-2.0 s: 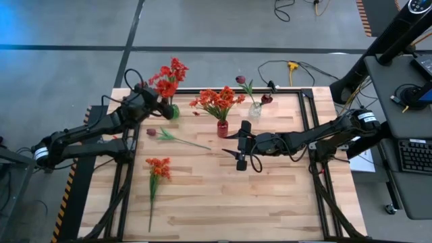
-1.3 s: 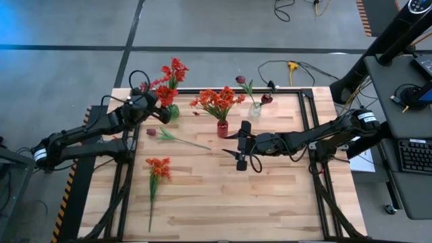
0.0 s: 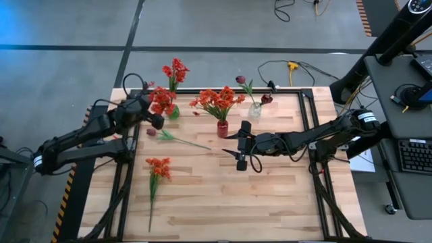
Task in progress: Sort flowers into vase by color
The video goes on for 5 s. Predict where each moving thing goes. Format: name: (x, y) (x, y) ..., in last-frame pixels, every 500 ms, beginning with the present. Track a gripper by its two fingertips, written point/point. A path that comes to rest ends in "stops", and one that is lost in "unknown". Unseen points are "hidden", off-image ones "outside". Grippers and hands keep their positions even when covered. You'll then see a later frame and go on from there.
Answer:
robot's left gripper: (154, 99)/(164, 107) (153, 103)/(162, 110) (153, 109)/(162, 115) (149, 110)/(158, 116) (158, 112)/(165, 120) (158, 113)/(164, 123) (163, 112)/(166, 125) (166, 114)/(168, 128) (165, 120)/(165, 135) stops
robot's right gripper: (222, 148)/(223, 139) (222, 148)/(223, 139) (223, 148)/(224, 139) (223, 149)/(224, 139) (222, 148)/(223, 139) (221, 156)/(222, 146) (217, 162)/(218, 151) (204, 167)/(205, 157) (194, 166)/(196, 157) (186, 166)/(188, 157) (181, 165)/(184, 156)

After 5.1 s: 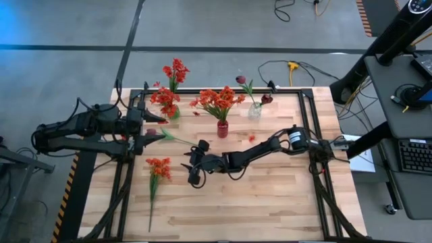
purple tulip with long stem: (174, 138) (174, 138) (174, 138) (175, 139) (180, 141) (191, 153) (196, 158) stops
robot's left gripper: (166, 122)/(166, 136) (166, 122)/(166, 136) (167, 122)/(166, 136) (167, 122)/(166, 137) (167, 122)/(166, 137) (167, 122)/(166, 137) (172, 123)/(172, 138) (181, 127)/(182, 143) (181, 128)/(181, 143) (184, 127)/(186, 143) (183, 124)/(185, 139)
robot's right gripper: (182, 164)/(184, 155) (187, 156)/(190, 148) (191, 148)/(196, 141) (194, 149)/(195, 148) (202, 152)/(202, 152) (217, 165)/(217, 165) (221, 166)/(222, 165) (206, 164)/(208, 157) (198, 158)/(201, 151) (198, 162)/(200, 154) (199, 157)/(199, 157)

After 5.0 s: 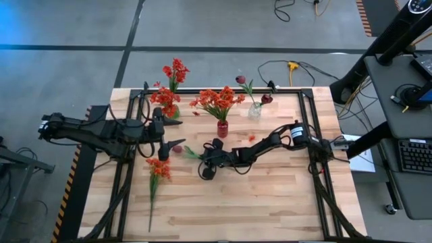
purple tulip with long stem: (198, 157) (203, 155) (213, 156) (218, 159) (206, 163) (207, 163) (211, 161) (209, 156) (208, 150) stops
robot's left gripper: (183, 124)/(185, 139) (182, 124)/(184, 139) (178, 122)/(181, 138) (192, 143)/(189, 159) (210, 150)/(206, 167) (222, 156)/(217, 173) (221, 153)/(219, 165) (223, 151)/(222, 160) (223, 154)/(221, 163) (223, 156)/(223, 159) (223, 158)/(223, 158)
robot's right gripper: (199, 157)/(199, 157) (204, 157)/(204, 157) (216, 155)/(216, 155) (222, 159)/(222, 159) (211, 161)/(211, 161) (208, 161)/(208, 160) (213, 160)/(213, 160) (212, 155)/(212, 155) (211, 149)/(211, 149) stops

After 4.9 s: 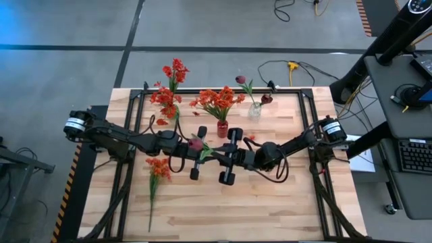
purple tulip with long stem: (207, 151) (205, 149) (207, 152) (207, 153) (207, 151) (210, 145) (228, 129) (249, 93) (265, 68) (275, 62) (274, 67)
robot's left gripper: (223, 157)/(223, 157) (222, 158)/(222, 158) (218, 152)/(218, 152) (215, 151)/(215, 151) (215, 152)/(215, 152) (214, 149)/(214, 153) (200, 142)/(199, 153) (186, 134)/(185, 145) stops
robot's right gripper: (210, 150)/(210, 150) (208, 152)/(210, 144) (206, 150)/(209, 139) (206, 151)/(208, 141) (204, 150)/(205, 143) (206, 146)/(206, 146) (221, 127)/(221, 127) (241, 93)/(241, 93) (257, 66)/(257, 65) (274, 58)/(274, 58) (271, 63)/(271, 63)

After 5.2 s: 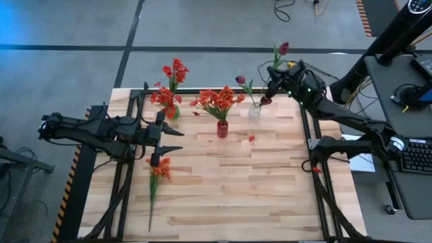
purple tulip with long stem: (273, 70) (271, 76) (274, 73) (275, 73) (275, 75) (274, 75) (271, 81) (266, 89) (265, 87) stops
robot's left gripper: (184, 136)/(183, 147) (184, 136)/(183, 147) (184, 136)/(183, 147) (183, 136)/(182, 147) (184, 136)/(183, 147) (184, 136)/(183, 147) (184, 136)/(183, 147) (184, 136)/(183, 147) (184, 133)/(184, 144) (187, 139)/(187, 149) (169, 157)/(173, 164)
robot's right gripper: (268, 66)/(268, 66) (265, 72)/(265, 72) (266, 72)/(266, 72) (274, 72)/(274, 72) (268, 75)/(268, 75) (267, 75)/(267, 75) (266, 75)/(267, 75) (265, 76)/(268, 73) (265, 80)/(270, 76) (268, 88)/(275, 83) (273, 103)/(280, 98)

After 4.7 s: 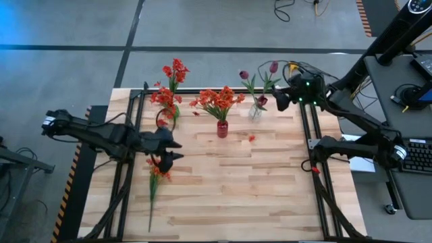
orange flower bunch: (156, 184) (156, 184) (156, 184) (156, 184) (156, 184) (163, 185) (178, 187) (201, 196) (210, 194) (213, 188) (213, 179)
robot's left gripper: (183, 147)/(184, 155) (165, 168)/(170, 173) (151, 192)/(158, 196) (149, 196)/(157, 200) (150, 195)/(157, 199) (153, 197)/(156, 198) (169, 197)/(169, 198) (195, 195)/(195, 196) (210, 190)/(210, 190) (213, 177)/(213, 177) (216, 170)/(215, 170)
robot's right gripper: (273, 93)/(280, 88) (272, 105)/(278, 100) (271, 110)/(276, 104) (270, 112)/(275, 106) (270, 112)/(275, 106) (271, 114)/(277, 108) (278, 117)/(283, 111) (273, 123)/(275, 116) (267, 135)/(267, 127) (256, 151)/(254, 140) (237, 165)/(235, 153)

